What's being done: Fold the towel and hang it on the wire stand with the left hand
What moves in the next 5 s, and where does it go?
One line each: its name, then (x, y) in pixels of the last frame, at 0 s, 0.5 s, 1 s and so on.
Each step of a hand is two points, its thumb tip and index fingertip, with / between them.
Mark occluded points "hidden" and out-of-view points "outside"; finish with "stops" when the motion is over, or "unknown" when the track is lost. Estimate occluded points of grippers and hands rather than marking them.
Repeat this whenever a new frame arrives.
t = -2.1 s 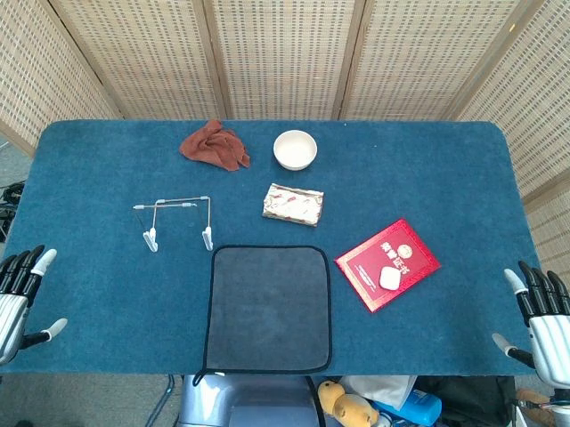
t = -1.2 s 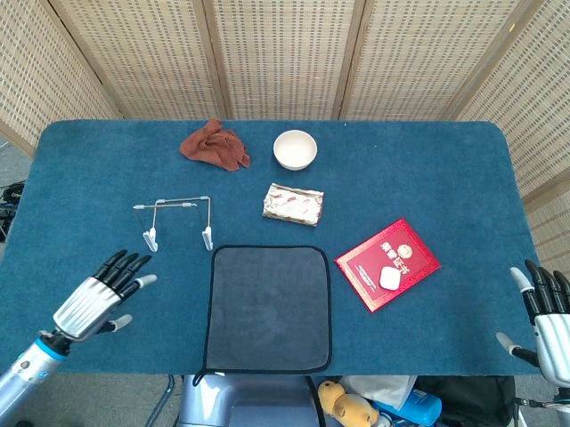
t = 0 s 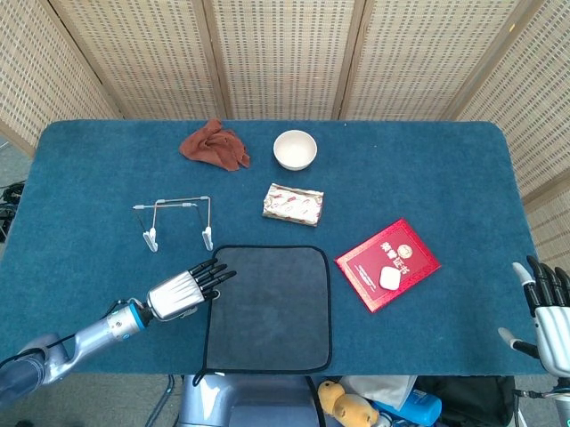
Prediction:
grey and blue towel: (269, 310) (269, 310) (269, 310) (270, 310) (270, 310) (272, 310) (276, 309) (283, 309) (288, 309) (293, 309) (295, 309)
left robot hand: (197, 308)/(217, 296) (207, 305)/(224, 294) (216, 301)/(231, 295) (221, 299)/(232, 295) (223, 298)/(233, 296) (228, 298)/(236, 296) (245, 298)/(253, 296) (272, 299)/(280, 298) (294, 298)/(300, 298) (310, 300)/(316, 300) (313, 304)/(324, 302)
right robot hand: (500, 329)/(514, 263) (501, 329)/(516, 262) (501, 329)/(516, 262) (501, 329)/(518, 262) (502, 329)/(519, 262) (502, 330)/(520, 262) (503, 329)/(521, 262) (505, 327)/(523, 259) (506, 323)/(525, 256) (509, 320)/(530, 254) (511, 320)/(533, 254)

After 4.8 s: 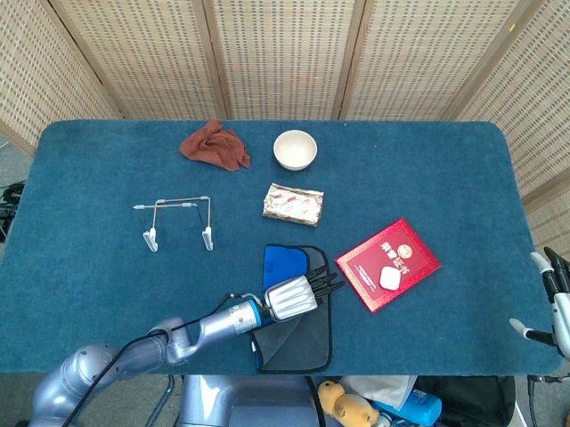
left robot hand: (313, 302)/(320, 302) (313, 305)/(330, 302) (307, 305)/(346, 287) (253, 322)/(279, 310) (236, 336)/(258, 328) (245, 339)/(266, 331) (252, 339)/(268, 333) (257, 338)/(268, 334) (277, 351)/(286, 348) (307, 366)/(317, 365) (301, 371)/(348, 359)

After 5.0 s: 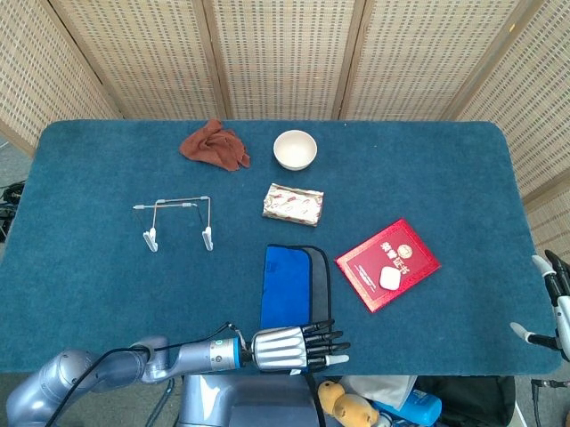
left robot hand: (301, 371)/(348, 359) (301, 311)/(341, 292) (272, 261)/(305, 226) (275, 251)/(306, 210) (269, 262)/(295, 221) (273, 262)/(294, 227) (273, 257)/(291, 225) (273, 254)/(289, 222) (274, 256)/(290, 229) (276, 257)/(287, 238) (276, 262)/(283, 252)

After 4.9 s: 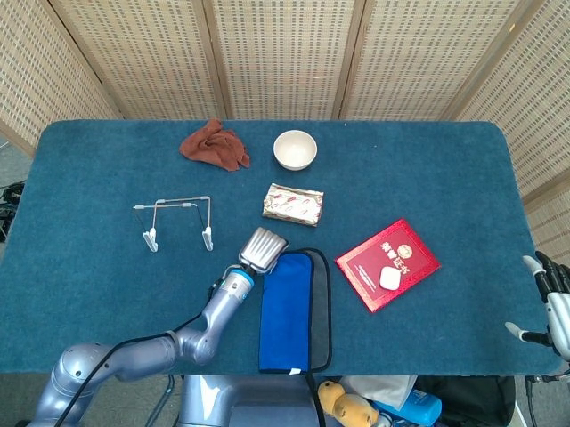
grey and blue towel: (296, 311) (296, 312) (294, 305) (282, 269) (245, 218) (195, 187) (165, 183) (155, 194) (151, 206) (156, 219) (158, 225)
left robot hand: (276, 262)/(283, 252) (276, 262)/(281, 254) (274, 253)/(283, 242) (262, 223)/(270, 210) (218, 184)/(222, 171) (165, 163)/(165, 150) (129, 162)/(128, 148) (114, 179)/(114, 165) (111, 205)/(113, 191) (116, 231)/(119, 218) (125, 259)/(133, 237)
right robot hand: (506, 324)/(524, 257) (506, 324)/(524, 257) (505, 324)/(523, 257) (504, 325)/(522, 258) (503, 327)/(519, 259) (499, 329)/(514, 261) (496, 331)/(510, 262) (496, 332)/(511, 263) (497, 333)/(513, 263) stops

